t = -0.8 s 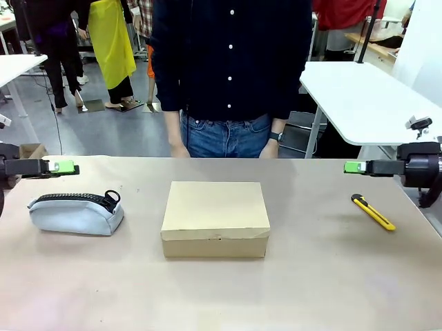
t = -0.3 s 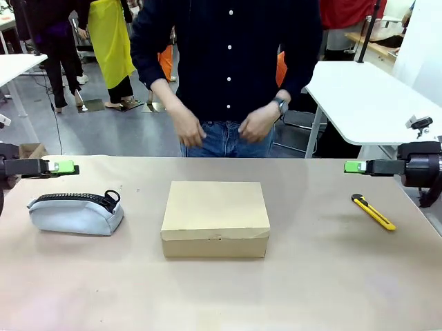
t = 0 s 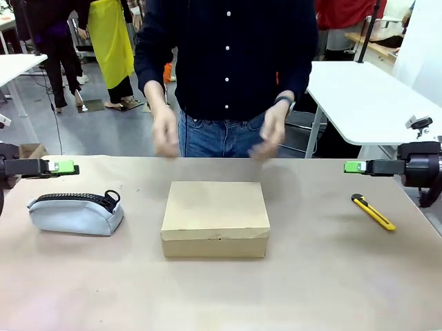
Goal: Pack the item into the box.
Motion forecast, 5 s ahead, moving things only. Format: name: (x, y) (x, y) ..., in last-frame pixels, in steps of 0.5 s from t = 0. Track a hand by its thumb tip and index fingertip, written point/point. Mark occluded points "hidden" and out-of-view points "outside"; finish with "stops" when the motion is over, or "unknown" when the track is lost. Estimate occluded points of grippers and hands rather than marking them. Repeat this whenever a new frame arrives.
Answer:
brown cardboard box: (215, 219) (215, 213) (216, 199) (214, 199) (216, 190) (221, 191) stops
hand on the left: (175, 143)/(173, 155) (198, 153)/(184, 174) (201, 140)/(190, 153) (149, 187)/(171, 221) (200, 145)/(175, 167) (194, 156)/(185, 168) (190, 158)/(185, 168) (192, 160)/(184, 168) (189, 157)/(181, 164) (172, 160)/(166, 168) (162, 161)/(158, 170)
hand on the right: (263, 141)/(251, 154) (272, 172)/(272, 201) (272, 147)/(275, 165) (252, 146)/(243, 165) (240, 150)/(260, 175) (245, 157)/(251, 173) (246, 158)/(254, 173) (246, 160)/(256, 170) (242, 157)/(249, 163) (248, 160)/(253, 168) (252, 162)/(256, 172)

